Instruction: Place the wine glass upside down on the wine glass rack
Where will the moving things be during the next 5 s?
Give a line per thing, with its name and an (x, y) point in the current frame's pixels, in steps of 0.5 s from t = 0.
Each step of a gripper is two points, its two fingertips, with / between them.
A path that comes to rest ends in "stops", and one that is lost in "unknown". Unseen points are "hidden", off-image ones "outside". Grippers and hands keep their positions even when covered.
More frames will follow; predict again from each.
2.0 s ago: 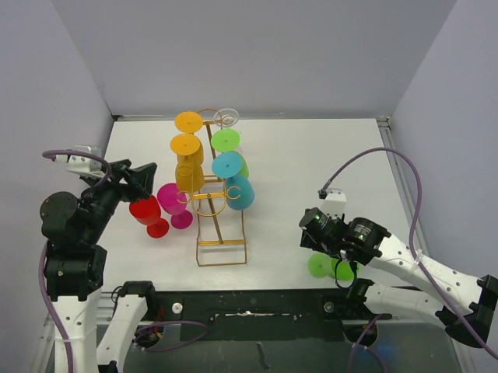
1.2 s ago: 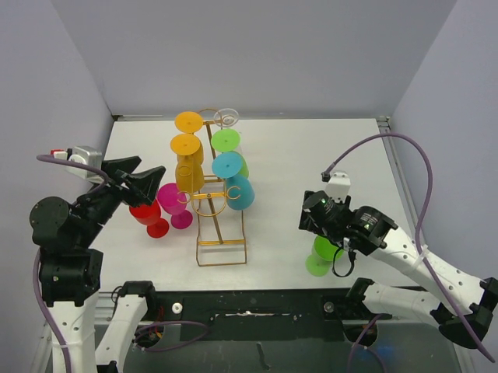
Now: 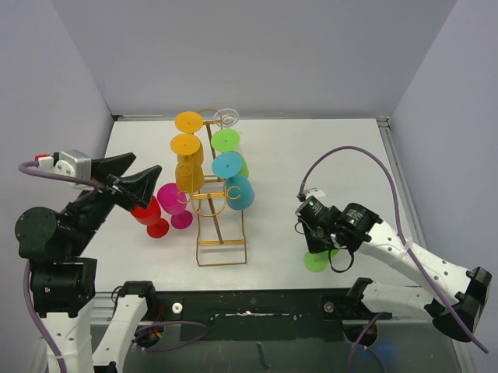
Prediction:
green wine glass: (324, 249) (319, 183) (313, 117) (288, 90) (248, 93) (237, 101) (229, 108) (226, 110) (212, 110) (164, 118) (140, 162)
robot's left gripper: (137, 152)/(158, 162) (142, 129)/(159, 138) (151, 105)/(156, 110) (190, 98)/(189, 98) (221, 107)/(221, 104) (212, 101)/(211, 97) (209, 94)/(208, 92) (207, 90)/(206, 89) (200, 83)/(200, 83) (135, 85)/(136, 85) (130, 141)/(131, 141)
robot's right gripper: (311, 246)/(311, 246) (304, 186)/(304, 186) (309, 116)/(309, 116) (286, 96)/(286, 96) (249, 116)/(249, 116) (240, 123)/(240, 123) (233, 130)/(233, 130) (231, 134)/(231, 134) (231, 144)/(246, 130) (246, 147)/(262, 134) (264, 158)/(281, 148)

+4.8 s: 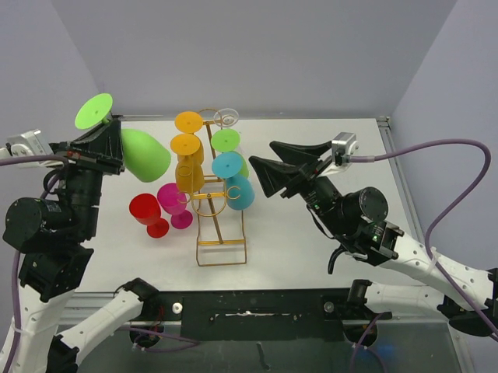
green wine glass: (134, 145) (148, 184) (165, 202) (175, 204) (180, 200) (185, 195) (188, 192) (188, 190) (192, 188) (192, 192) (191, 195)
robot's left gripper: (117, 117)/(119, 117) (144, 161)/(145, 161) (165, 178)/(166, 179) (173, 183)/(174, 184) (177, 178)/(178, 178) (182, 175)/(183, 175) (184, 174)/(185, 174) (184, 173)/(185, 173) (189, 171)/(190, 171) (192, 175)/(193, 176) (190, 177)/(192, 178)
robot's right gripper: (252, 154)/(269, 143) (267, 161)/(285, 151) (272, 173)/(288, 164) (272, 202)/(285, 193) (265, 214)/(278, 206) (265, 214)/(278, 205) (265, 213)/(277, 204) (264, 214)/(277, 204) (261, 215)/(274, 205) stops

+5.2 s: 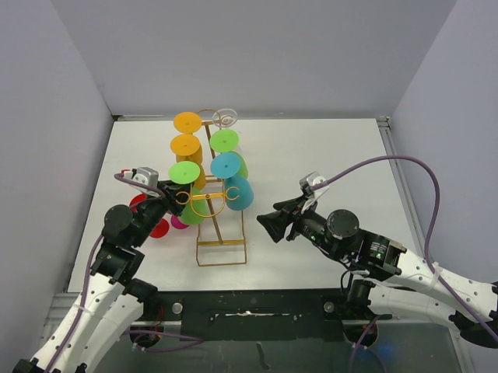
red wine glass: (148, 214) (148, 214) (148, 214) (148, 214) (149, 214) (150, 212) (131, 190) (115, 147) (135, 119) (157, 94) (190, 97)
robot's left gripper: (189, 179)/(192, 180) (183, 183)/(192, 186) (164, 194)/(177, 197) (139, 199)/(150, 194) (120, 208)/(127, 203) (132, 212)/(132, 212) (111, 190)/(111, 190) (85, 143)/(85, 143) (98, 101)/(98, 101) (123, 89)/(123, 89) (165, 92)/(165, 92)
robot's right gripper: (259, 215)/(272, 205) (259, 214)/(272, 205) (259, 214)/(272, 204) (257, 215)/(271, 205) (257, 215)/(271, 205) (256, 215)/(270, 205) (256, 213)/(270, 203) (243, 179)/(259, 171) (224, 131)/(239, 127) (215, 103)/(224, 105) (214, 87)/(217, 92)

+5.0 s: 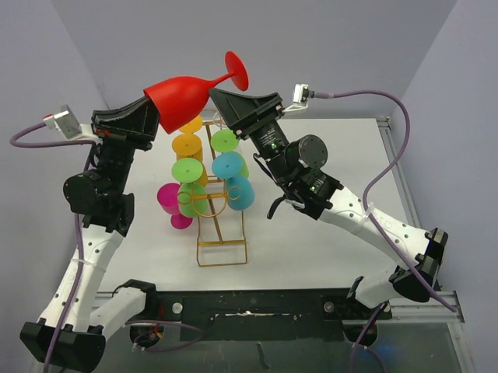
red wine glass: (188, 96) (204, 105) (213, 105) (230, 109) (285, 153) (291, 194) (273, 205) (260, 212) (254, 212) (249, 211) (244, 211)
robot's left gripper: (160, 91)/(160, 91) (176, 98)/(176, 98) (173, 100)/(174, 102) (166, 110)/(175, 113) (122, 137)/(144, 133) (122, 182)/(143, 174) (125, 189)/(144, 180) stops
robot's right gripper: (213, 89)/(216, 95) (224, 86)/(223, 89) (229, 84)/(229, 85) (253, 82)/(254, 83) (306, 128)/(308, 127) (288, 178)/(290, 176) (269, 191)/(270, 189) (253, 202)/(254, 199) (245, 203)/(246, 201) (241, 202)/(242, 199) (237, 202)/(237, 199)

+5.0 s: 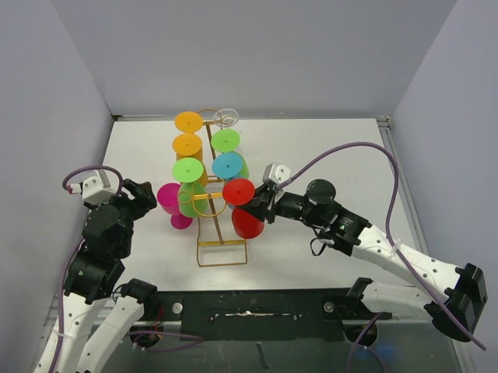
magenta wine glass: (174, 204) (174, 204) (174, 204) (174, 204) (175, 204) (170, 205) (148, 189) (127, 136) (148, 121) (153, 124) (150, 120)
robot's left gripper: (128, 191)/(147, 182) (129, 192)/(149, 183) (138, 197)/(158, 187) (143, 200)/(152, 194) (149, 200)/(159, 194) (156, 202)/(156, 202) (130, 188)/(130, 188) (102, 136)/(102, 136) (120, 117)/(120, 117) (126, 121)/(126, 121) (117, 116)/(117, 116)
robot's right gripper: (237, 202)/(238, 199) (234, 205)/(237, 198) (244, 211)/(252, 192) (255, 211)/(264, 190) (256, 210)/(266, 189) (256, 209)/(266, 189) (257, 205)/(269, 185) (245, 160)/(262, 146) (216, 115)/(232, 109) (204, 101)/(220, 93) (200, 96)/(209, 98)

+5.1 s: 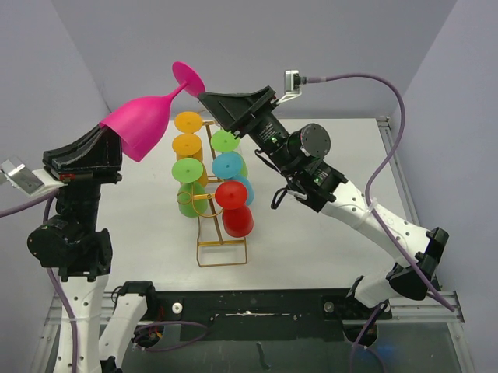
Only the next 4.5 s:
magenta wine glass: (149, 118) (157, 117) (160, 123) (164, 127) (178, 136) (193, 144) (195, 173) (192, 192) (184, 201) (184, 202)
robot's left gripper: (116, 114)/(116, 114) (125, 113)/(125, 113) (128, 123)/(128, 123) (139, 135)/(139, 135) (136, 149)/(146, 156) (100, 165)/(122, 180) (155, 147)/(167, 160) (177, 165)/(182, 179) (184, 173)/(187, 183) (187, 180)/(188, 186)
robot's right gripper: (201, 94)/(205, 97) (181, 95)/(183, 100) (182, 94)/(183, 97) (183, 93)/(183, 93) (188, 86)/(189, 86) (203, 106)/(203, 105) (192, 151)/(192, 149) (185, 168)/(185, 167) (174, 178)/(174, 177) (172, 181)/(172, 180)

